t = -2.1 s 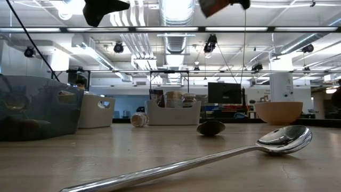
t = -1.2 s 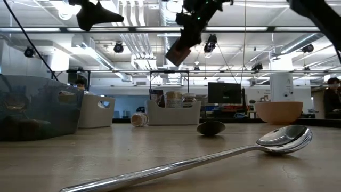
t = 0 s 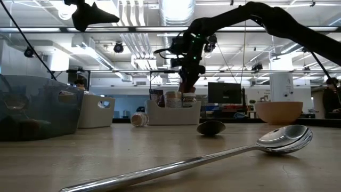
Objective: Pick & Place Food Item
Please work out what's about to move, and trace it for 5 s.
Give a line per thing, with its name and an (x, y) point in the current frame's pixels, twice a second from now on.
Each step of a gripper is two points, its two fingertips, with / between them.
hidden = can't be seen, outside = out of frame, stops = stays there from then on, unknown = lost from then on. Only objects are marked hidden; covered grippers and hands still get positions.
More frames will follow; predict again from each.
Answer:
robot's right gripper: (186, 93)/(184, 92) (189, 96)/(187, 96) (188, 96)/(186, 96) (190, 96)/(188, 97) (193, 105)/(190, 105) stops

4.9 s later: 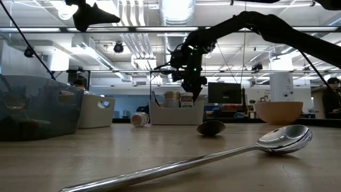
robot's left gripper: (120, 20)/outside (120, 19)/outside (120, 19)/outside (120, 19)/outside (117, 21)/outside (114, 23)/outside (113, 22)/outside (114, 20)/outside (116, 14)/outside stops
robot's right gripper: (191, 105)/(189, 105) (192, 106)/(191, 106) (196, 106)/(194, 105) (193, 89)/(193, 89) (193, 67)/(195, 70) (189, 52)/(188, 56) (198, 41)/(194, 47) (215, 40)/(206, 46) (231, 85)/(213, 82) (215, 106)/(198, 101) (213, 118)/(196, 117)

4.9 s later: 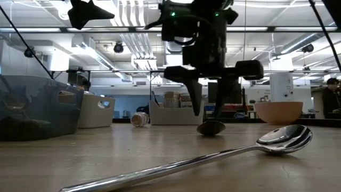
dark metal spoon: (211, 128) (211, 128) (213, 128) (203, 128) (192, 117) (177, 66) (164, 23) (157, 10) (149, 2) (142, 2) (138, 1)
robot's left gripper: (115, 16)/outside (113, 18)/outside (113, 18)/outside (114, 17)/outside (114, 17)/outside (114, 17)/outside (116, 22)/outside (126, 22)/(132, 2) (134, 20)/outside (140, 2)/outside outside
robot's right gripper: (217, 116)/(200, 115) (218, 130)/(201, 130) (215, 138)/(206, 137) (212, 139)/(211, 138) (207, 129)/(206, 129) (181, 95)/(181, 95) (162, 13)/(162, 13) outside outside outside outside

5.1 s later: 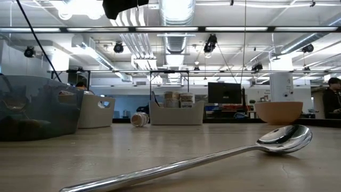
dark metal spoon: (137, 1) (135, 1) (134, 1) (128, 1) (117, 1) (107, 1) (104, 6) (107, 12) (105, 20) (83, 47) (52, 64)
robot's left gripper: outside outside outside outside outside outside (118, 2)/outside (118, 9)/(118, 8) (110, 28)/(111, 26) (93, 45)/(95, 44) (62, 62)/(64, 62)
robot's right gripper: outside outside outside outside outside/(165, 1) outside/(184, 10) (180, 6)/(181, 16) (179, 9)/(181, 19) stops

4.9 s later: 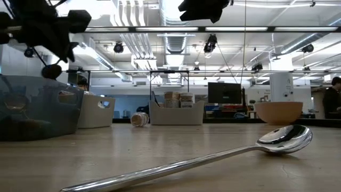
dark metal spoon: (56, 66) (36, 55) (19, 51) (9, 61) (6, 77) (4, 82) (4, 94) hidden hidden hidden hidden
translucent blue bin: (38, 108) (38, 108) (38, 108) (38, 108) (38, 108) (38, 108) (32, 108) (27, 108) stops
robot's left gripper: (70, 61)/(72, 61) (53, 49)/(55, 49) (31, 55)/(34, 56) (16, 62)/(19, 63) (9, 83)/(13, 84) outside outside outside outside outside outside/(2, 106)

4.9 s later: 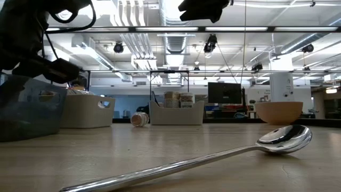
robot's left gripper: outside outside/(10, 108) outside/(35, 96) (22, 86)/(66, 82) (84, 68)/(100, 55) (117, 40)/(118, 28) (124, 37)/(126, 24) (127, 54)/(135, 46) (128, 76)/(137, 69) (136, 95)/(146, 91) (138, 111)/(148, 110)

